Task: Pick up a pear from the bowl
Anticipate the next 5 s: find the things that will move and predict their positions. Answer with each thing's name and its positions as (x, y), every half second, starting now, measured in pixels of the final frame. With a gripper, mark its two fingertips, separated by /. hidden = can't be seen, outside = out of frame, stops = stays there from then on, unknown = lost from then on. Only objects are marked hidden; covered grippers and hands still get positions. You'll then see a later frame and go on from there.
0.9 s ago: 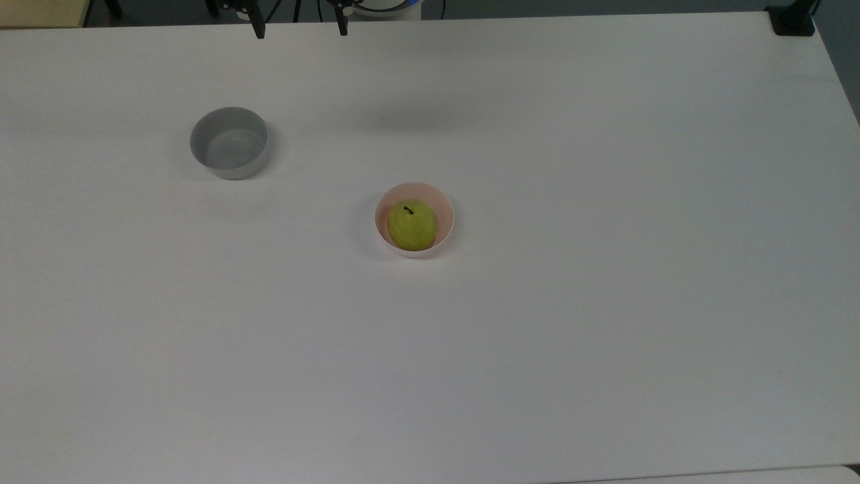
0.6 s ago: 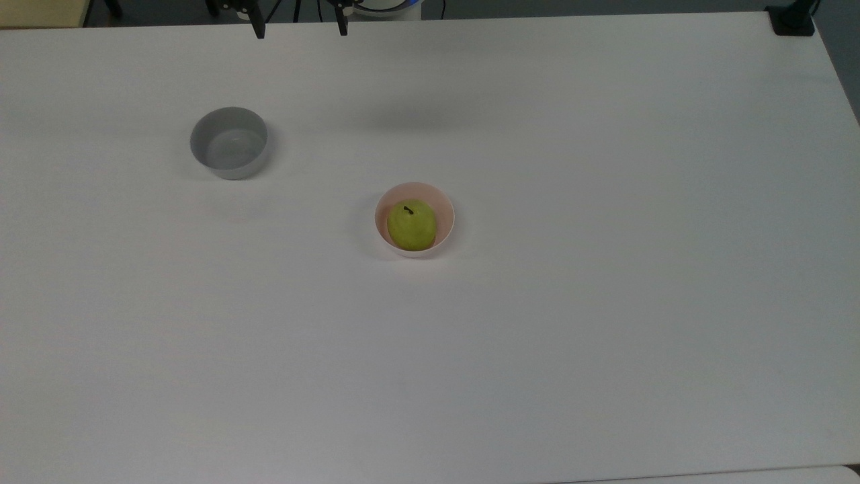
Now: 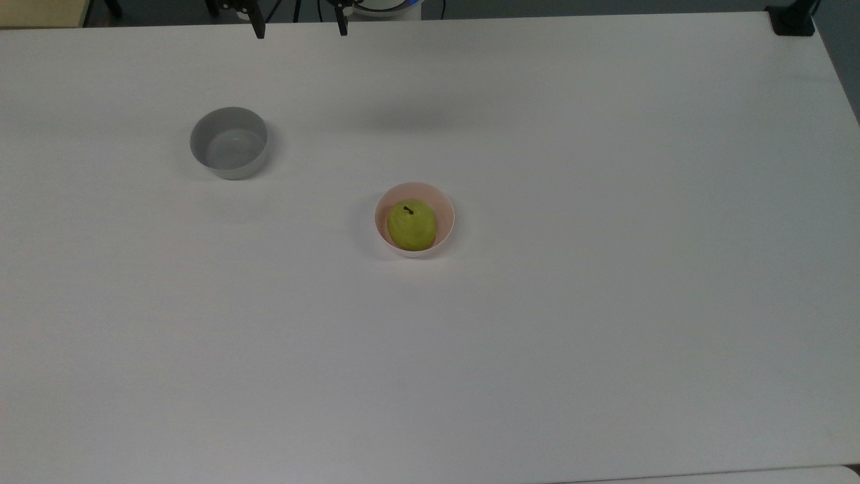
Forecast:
green pear: (413, 225) (413, 225) (413, 225) (413, 225) (413, 225) (413, 225) (413, 225) (412, 225) (410, 222) (404, 209) (345, 194)
gripper: (266, 35)/(341, 31) (266, 42)/(340, 31) (304, 84)/(371, 65) (343, 158)/(406, 142) (385, 206)/(443, 200) (387, 218)/(445, 213) (387, 226)/(443, 221) (391, 230)/(434, 226) (391, 229)/(434, 225) (387, 215)/(432, 211) (331, 191)/(380, 187)

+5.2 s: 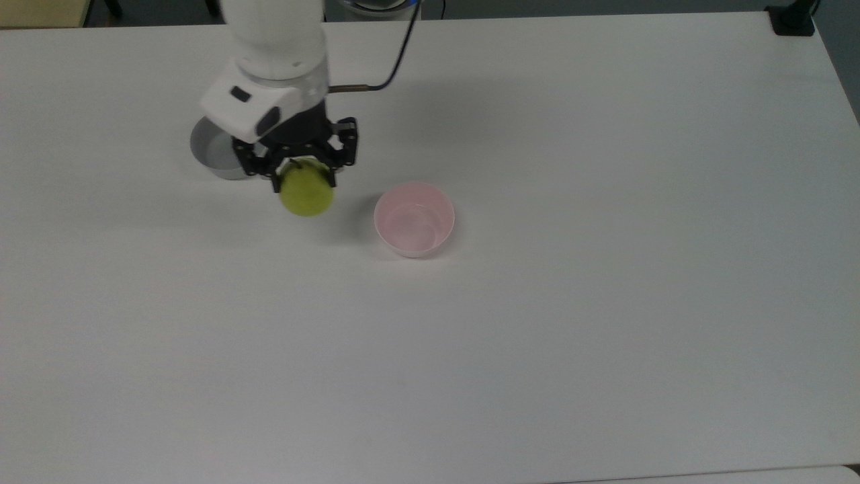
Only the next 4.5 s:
green pear: (306, 188) (215, 177) (178, 197) (178, 217) stops
gripper: (281, 189)/(331, 184) (191, 180)/(241, 174) (151, 205)/(198, 201) (154, 221)/(199, 218) (156, 224)/(202, 220) (139, 218)/(202, 217) (169, 156)/(238, 153) (224, 39)/(299, 40) (272, 36)/(346, 32) (272, 56)/(346, 52)

